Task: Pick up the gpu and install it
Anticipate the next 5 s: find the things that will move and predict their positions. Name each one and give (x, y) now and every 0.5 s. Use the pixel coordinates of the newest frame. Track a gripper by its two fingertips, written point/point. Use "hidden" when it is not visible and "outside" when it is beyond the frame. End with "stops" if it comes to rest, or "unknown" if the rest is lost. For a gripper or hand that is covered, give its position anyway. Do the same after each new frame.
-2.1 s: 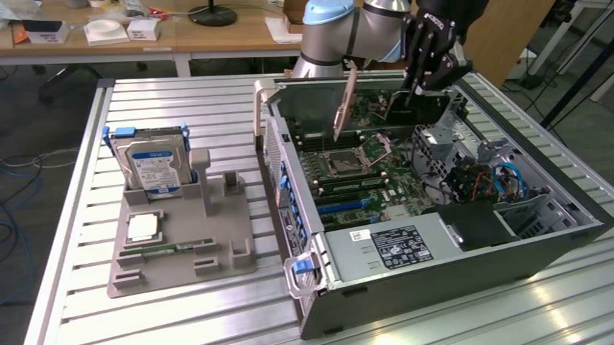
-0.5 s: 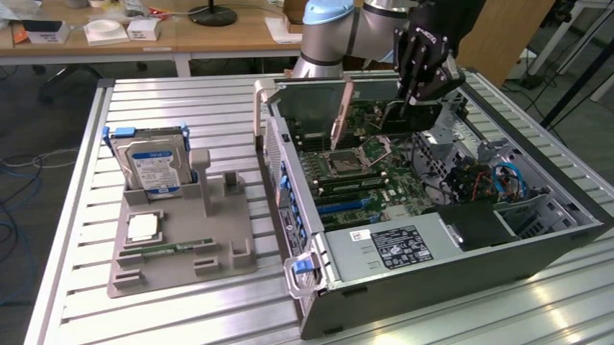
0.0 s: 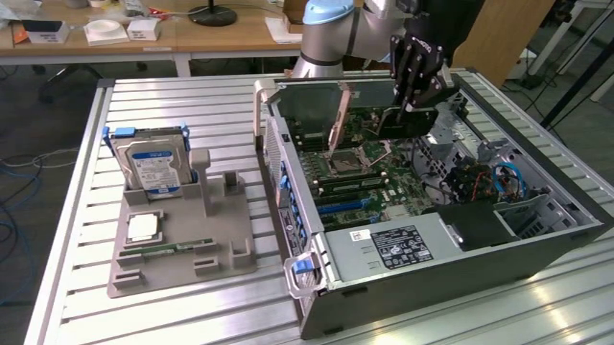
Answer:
graphics card with metal bracket: (383, 121) (380, 126) (377, 130) (374, 135) (372, 141) (370, 145) (368, 150) (365, 154) (363, 159) (361, 163) (358, 168)
gripper: (397, 113)/(402, 120) (394, 118)/(399, 125) (391, 123)/(396, 130) (388, 128)/(392, 135) (386, 133)/(391, 140) (384, 137)/(389, 144) (382, 142)/(386, 149) (379, 146)/(383, 153) (376, 151)/(380, 158) (373, 155)/(377, 162) (370, 159)/(374, 166)

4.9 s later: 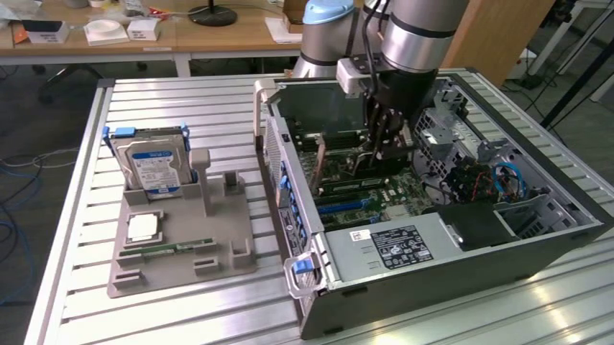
graphics card with metal bracket: (359, 167) (357, 172) (355, 177) (354, 182) (353, 185) (352, 187) (351, 190) (349, 191) (348, 193) stops
gripper: (370, 158)/(374, 165) (369, 163)/(373, 170) (367, 168)/(371, 175) (366, 173)/(369, 180) (366, 174)/(369, 181) (365, 176)/(368, 183) (360, 180)/(363, 187) (354, 182)/(358, 189) (354, 184)/(357, 191) stops

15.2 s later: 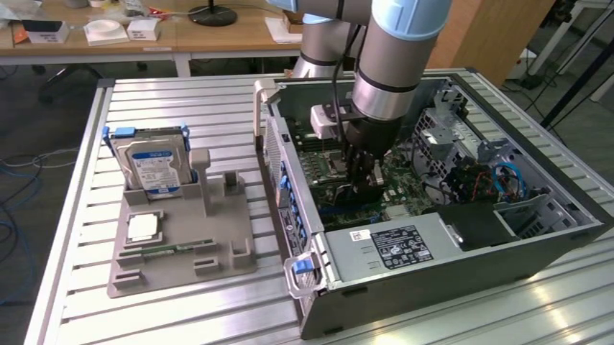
gripper: (350, 189)/(353, 196) (350, 189)/(353, 196) (349, 189)/(353, 196) (349, 190)/(352, 197) (349, 190)/(352, 197) (349, 191)/(352, 198) (349, 192)/(352, 199) (348, 192)/(352, 199) (348, 190)/(353, 201) (347, 182)/(355, 201) (350, 174)/(358, 192)

